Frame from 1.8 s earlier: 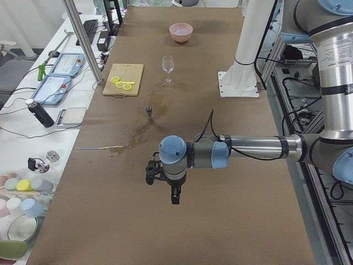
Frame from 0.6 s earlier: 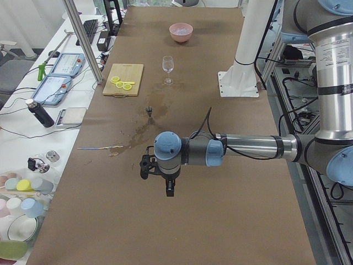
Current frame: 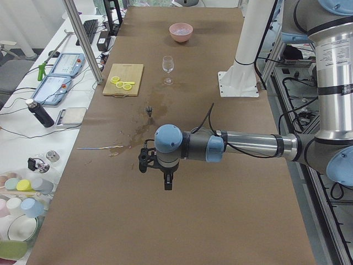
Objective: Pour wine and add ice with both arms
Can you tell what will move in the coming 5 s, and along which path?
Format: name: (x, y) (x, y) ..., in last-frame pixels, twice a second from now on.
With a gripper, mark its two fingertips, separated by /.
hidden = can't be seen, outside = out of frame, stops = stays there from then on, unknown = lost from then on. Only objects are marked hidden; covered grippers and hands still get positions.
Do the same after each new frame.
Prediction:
robot's left gripper: (168, 185)/(169, 165) (164, 177)/(165, 157) (153, 157)/(157, 139) (146, 134)/(155, 120) (143, 127)/(153, 116) (144, 116)/(154, 106) (149, 116)/(158, 105) (146, 118)/(154, 107) (147, 117)/(156, 107) (148, 119)/(156, 110) (146, 118)/(153, 109)

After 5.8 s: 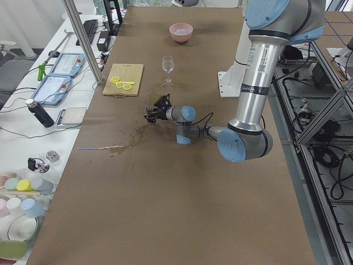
steel jigger: (150, 115) (150, 115) (150, 115) (150, 115) (150, 113) (150, 106) (150, 99) (151, 89) (152, 78) (154, 72) (158, 67)
robot's left gripper: (145, 117)/(152, 111) (146, 118)/(152, 111) (146, 120)/(152, 113) (147, 118)/(150, 114) (147, 116)/(149, 113) (147, 106)/(149, 103) (148, 100)/(150, 97) (148, 91)/(150, 89) (150, 78)/(152, 77) (149, 72)/(151, 71) (157, 70)/(159, 70)

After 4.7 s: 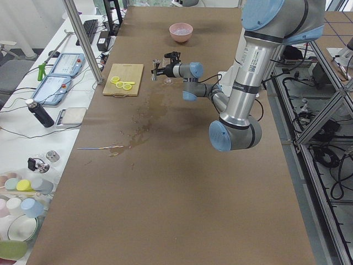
steel jigger: (155, 70) (160, 65) (162, 61) (162, 59) (162, 59) (163, 59) (164, 59) (163, 57) (163, 56) (162, 56) (160, 58)
robot's left gripper: (152, 72)/(154, 71) (158, 67)/(160, 66) (159, 63)/(161, 63) (158, 60)/(160, 61) (157, 60)/(159, 62) (159, 60)/(161, 62) (160, 58)/(162, 60) (159, 56)/(161, 59) (158, 55)/(160, 58) (157, 55)/(159, 58) (157, 52)/(158, 55)

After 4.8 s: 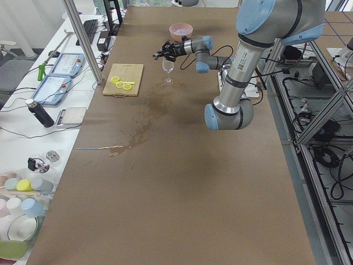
steel jigger: (162, 55) (155, 64) (148, 74) (140, 85) (130, 105) (124, 122) (123, 131) (123, 139) (122, 148) (125, 149) (127, 150)
robot's left gripper: (157, 53)/(158, 56) (155, 54)/(156, 56) (147, 69)/(148, 69) (136, 88)/(137, 86) (126, 108)/(126, 105) (121, 129)/(122, 126) (120, 143)/(120, 140) (121, 150)/(121, 147) (121, 152)/(122, 149) (122, 153)/(122, 150) (125, 157)/(126, 144)

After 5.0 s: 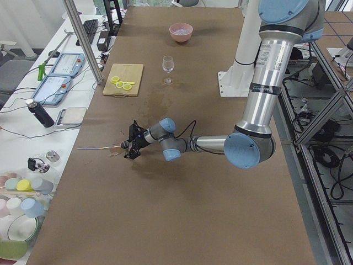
robot's left gripper: (125, 157)/(126, 144) (132, 157)/(133, 143) (139, 156)/(140, 140) (136, 161)/(139, 144) (140, 168)/(145, 151) (149, 173)/(153, 156) (150, 173)/(153, 155) stops
robot's right gripper: (178, 4)/(174, 1) (178, 3)/(174, 0) (178, 3)/outside (178, 3)/(174, 0) (178, 7)/(175, 3) (177, 13)/(174, 9) (177, 19)/(174, 15) (180, 25)/(176, 21) (183, 27)/(179, 23) (184, 30)/(180, 26) (183, 32)/(180, 29)

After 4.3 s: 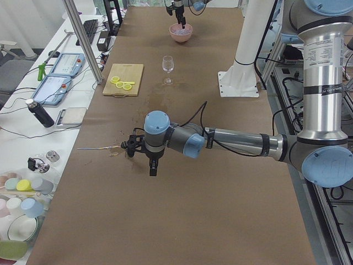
clear ice cube: (182, 31) (182, 31) (182, 31) (181, 32) (178, 35) (174, 39) (172, 45) (171, 52) (169, 54) (168, 55) (167, 57)
robot's right gripper: (184, 29)/(180, 25) (184, 32)/(180, 28) (183, 33)/(180, 30) (182, 32)/(181, 31) (178, 30)/(177, 29) (172, 37)/(172, 36) (172, 49)/(172, 48) (171, 53)/(171, 52) (169, 54)/(169, 53) (168, 55)/(168, 53) (166, 55)/(167, 51)

